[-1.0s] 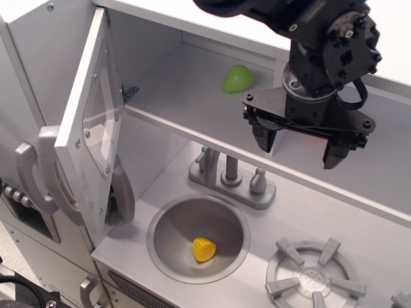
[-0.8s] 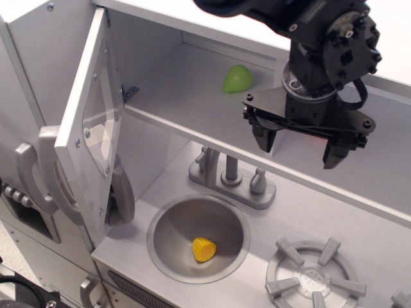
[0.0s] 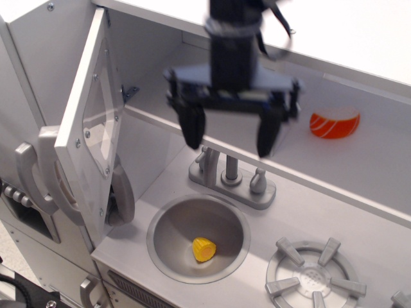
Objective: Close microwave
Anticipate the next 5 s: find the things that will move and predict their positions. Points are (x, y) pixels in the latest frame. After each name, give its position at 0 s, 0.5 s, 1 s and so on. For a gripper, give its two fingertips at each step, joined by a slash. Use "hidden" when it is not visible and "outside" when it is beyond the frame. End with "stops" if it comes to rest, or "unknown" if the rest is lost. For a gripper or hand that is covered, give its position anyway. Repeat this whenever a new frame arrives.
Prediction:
white microwave door: (92, 125) (92, 125) (92, 125) (98, 125) (132, 122) (172, 102) (183, 95) (183, 95) (183, 95) (185, 92) (189, 85)
black robot gripper: (195, 148)/(263, 157) (121, 101)/(188, 106) (53, 74)/(116, 78) (62, 106)/(123, 111) (118, 124)/(180, 129) (194, 112)/(261, 113) (220, 92)/(298, 90) (149, 156)/(214, 167) (132, 162)/(186, 173) (147, 136)/(199, 145) (159, 129)/(209, 136)

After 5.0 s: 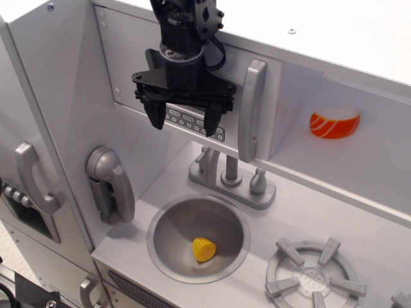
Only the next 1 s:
black robot gripper: (159, 129)/(209, 136) (129, 150)/(178, 163) (100, 171)/(146, 189)

